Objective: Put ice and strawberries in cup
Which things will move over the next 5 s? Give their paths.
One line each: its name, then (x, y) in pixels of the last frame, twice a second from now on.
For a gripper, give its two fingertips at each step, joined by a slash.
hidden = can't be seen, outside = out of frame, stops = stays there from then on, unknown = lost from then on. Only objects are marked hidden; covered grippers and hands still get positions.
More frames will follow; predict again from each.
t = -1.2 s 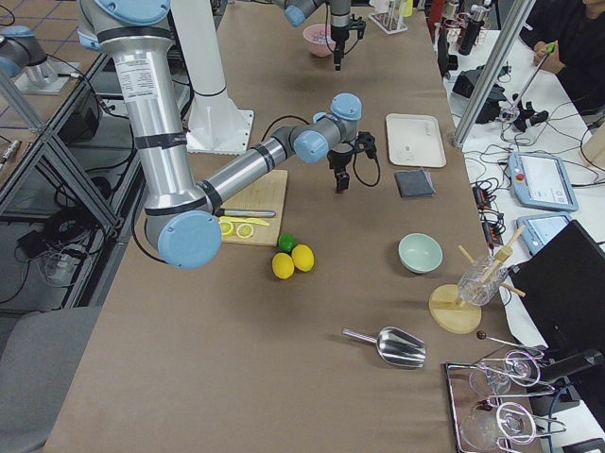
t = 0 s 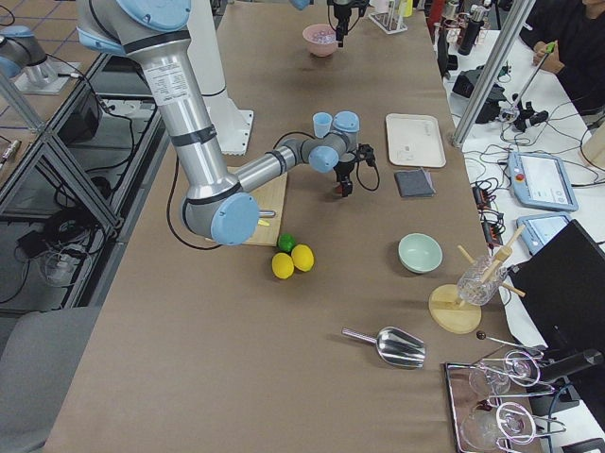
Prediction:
small red strawberry: (338, 190) (341, 180) (343, 161) hidden hidden hidden hidden hidden hidden hidden hidden
robot's left gripper: (344, 39)/(340, 50) (345, 39)/(340, 50) (349, 30)/(344, 42) (353, 16)/(347, 26) (352, 15)/(346, 26) (352, 15)/(345, 26) (352, 15)/(345, 26) (352, 14)/(347, 24) (354, 3)/(349, 13) outside/(346, 1) outside
robot's right gripper: (339, 184)/(345, 198) (341, 185)/(343, 191) (342, 154)/(344, 160) (329, 123)/(330, 128) (320, 116)/(321, 122) (321, 116)/(322, 121) (324, 115)/(326, 124) (330, 112)/(332, 129) (340, 153)/(346, 174) (342, 229)/(354, 256) (325, 274)/(337, 306)

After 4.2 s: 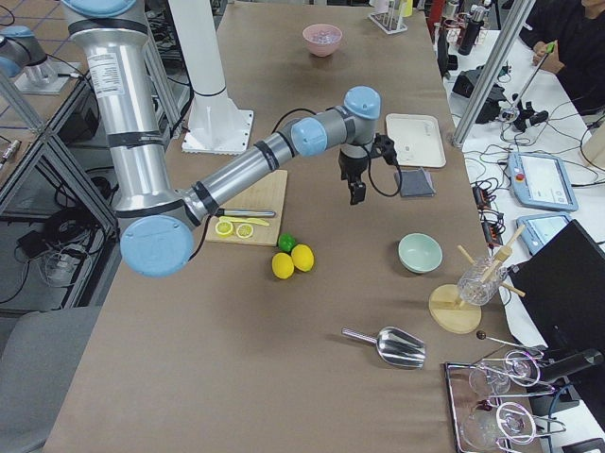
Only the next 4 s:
robot's left gripper: outside/(348, 9) outside outside outside stops
robot's right gripper: (344, 180)/(353, 203) (337, 251)/(349, 280) (320, 281)/(332, 313) (317, 285)/(328, 317) (316, 285)/(327, 318) (315, 286)/(325, 320) (311, 289)/(321, 322) stops

